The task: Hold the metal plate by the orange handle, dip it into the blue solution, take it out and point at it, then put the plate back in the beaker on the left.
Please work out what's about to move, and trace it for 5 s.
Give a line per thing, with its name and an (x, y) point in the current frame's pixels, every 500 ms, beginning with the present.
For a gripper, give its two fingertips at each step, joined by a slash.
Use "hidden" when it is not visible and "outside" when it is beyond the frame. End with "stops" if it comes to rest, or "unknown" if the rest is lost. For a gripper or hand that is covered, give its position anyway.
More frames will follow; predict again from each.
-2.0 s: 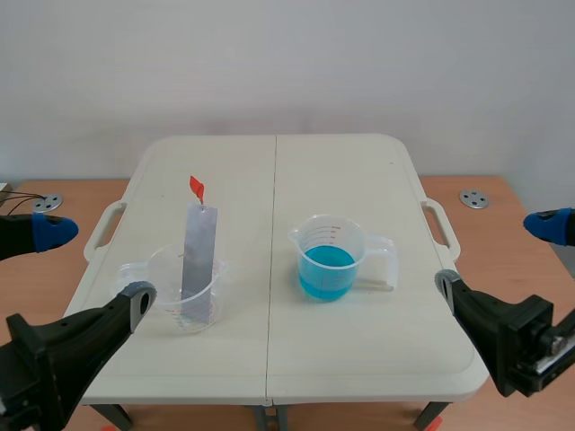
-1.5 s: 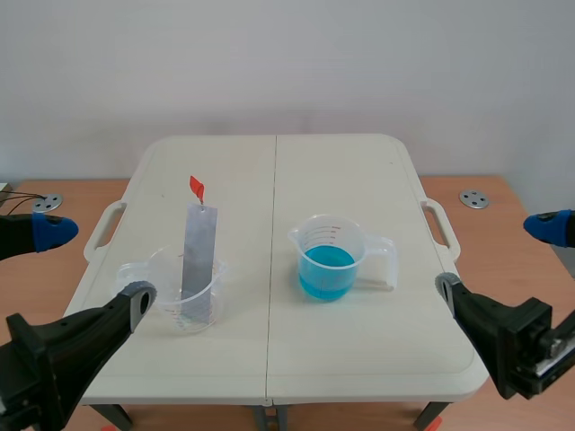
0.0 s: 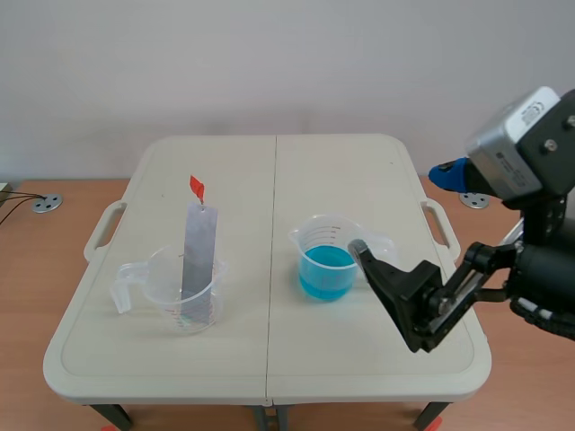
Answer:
metal plate with orange handle: (199, 259) (199, 259) (199, 259) (199, 259) (199, 259) (199, 259) (199, 259) (199, 257) (189, 251) (170, 252) (161, 215)
robot's right gripper: (358, 245)/(432, 180) (303, 228)/(368, 166) (261, 228)/(320, 175) (217, 224)/(273, 173) (184, 221)/(241, 172) (171, 205)/(220, 166) (184, 196)/(211, 175) (197, 186)/(199, 184) (170, 194)/(172, 193) (153, 192)/(155, 190) (131, 145)/(132, 142)

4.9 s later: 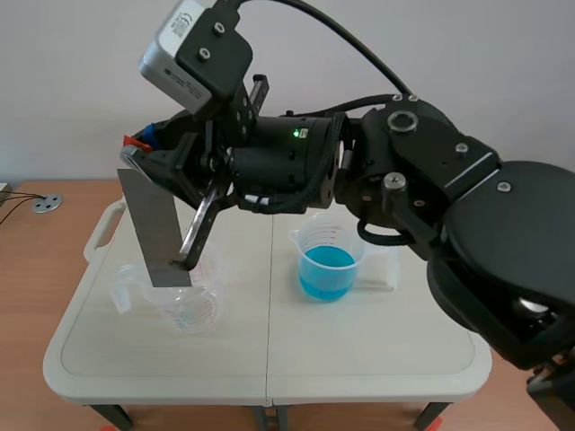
metal plate with orange handle: (158, 224) (173, 181) (248, 145) (297, 127) (329, 122) (353, 117) stops
robot's left gripper: outside outside outside outside (66, 193)/(66, 193) (158, 177)/(158, 177) (222, 178)/(222, 178) (265, 178)/(265, 178) (290, 168)/(290, 168) (290, 167)/(290, 167) (256, 157)/(256, 157)
robot's right gripper: (132, 153)/(134, 151) (148, 97)/(150, 94) (235, 50)/(236, 48) (329, 33)/(331, 30) (368, 23)/(369, 20) (367, 22)/(369, 20) (367, 22)/(369, 20) (367, 22)/(369, 20) (367, 22)/(369, 19) (367, 21)/(368, 18) (360, 22)/(362, 19)

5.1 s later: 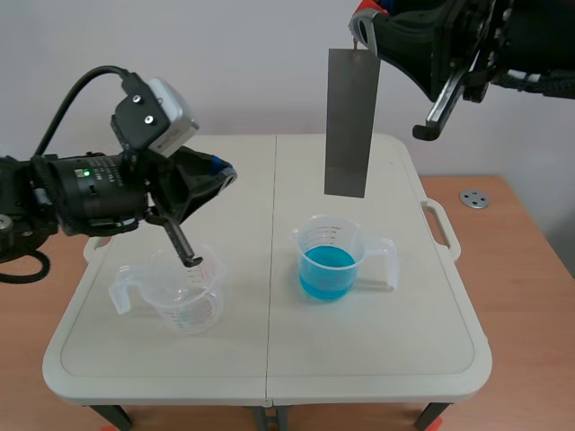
metal plate with orange handle: (349, 117) (348, 118) (346, 142) (330, 178) (332, 202) (333, 214) (334, 226) (334, 236) stops
robot's left gripper: (226, 161)/(226, 161) (86, 171)/(86, 171) outside outside outside outside outside outside outside stops
robot's right gripper: (360, 22)/(362, 20) (360, 22)/(362, 20) (361, 62)/(363, 60) (334, 113)/(335, 111) (335, 150)/(336, 148) (336, 181)/(337, 179) (335, 196)/(336, 194) stops

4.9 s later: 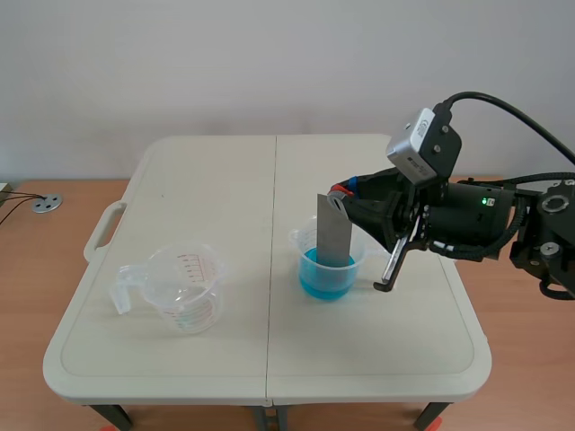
metal plate with orange handle: (334, 236) (338, 230) (341, 223) (342, 197) (345, 165) (347, 142) (344, 134) (342, 128) stops
robot's left gripper: outside outside outside outside outside (94, 181)/(94, 181) (169, 168)/(169, 168) (238, 179)/(238, 179) (275, 184)/(275, 184) (281, 190)/(281, 190) (262, 186)/(262, 186)
robot's right gripper: (334, 196)/(335, 195) (334, 196)/(335, 195) (347, 178)/(349, 176) (350, 135)/(351, 133) (355, 99)/(356, 97) (353, 69)/(354, 66) (355, 50)/(356, 47) stops

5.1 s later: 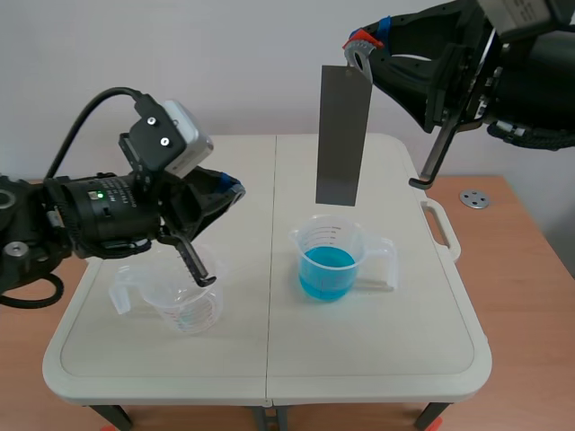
metal plate with orange handle: (342, 128) (342, 128) (336, 125) (308, 123) (248, 123) (176, 131) (148, 153) (151, 164) (152, 184) (157, 200) (160, 226)
robot's left gripper: (236, 179)/(236, 179) (114, 174)/(114, 174) outside outside outside outside stops
robot's right gripper: (355, 47)/(356, 45) (355, 47)/(356, 44) (355, 42)/(357, 39) (321, 35)/(322, 32) (240, 33)/(241, 30) (148, 34)/(149, 30) (103, 57)/(104, 53) (115, 82)/(116, 79) (118, 103)/(119, 100) (126, 130)/(127, 127) (142, 152)/(143, 150)

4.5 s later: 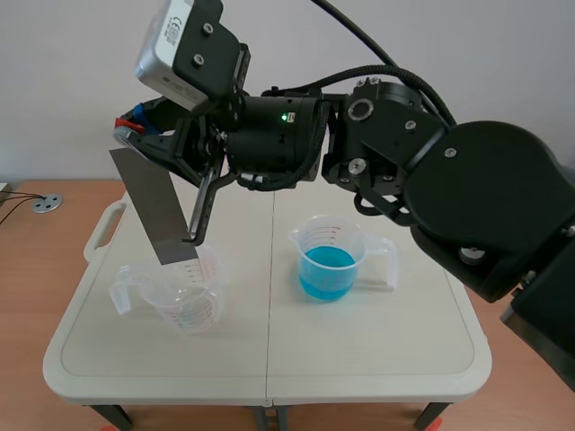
metal plate with orange handle: (157, 200) (160, 226) (162, 251) (169, 267) (177, 266) (184, 262) (192, 258) stops
robot's left gripper: outside outside outside outside outside outside outside outside outside/(18, 243) (39, 147)/(108, 208) (107, 130)/(167, 195)
robot's right gripper: (126, 130)/(127, 127) (142, 152)/(143, 150) (141, 191)/(142, 188) (146, 215)/(147, 213) (166, 223)/(167, 220) (160, 231)/(187, 181) (149, 198)/(193, 138) (224, 184)/(276, 137) (263, 198)/(331, 143) (352, 236)/(434, 179) (369, 237)/(453, 182)

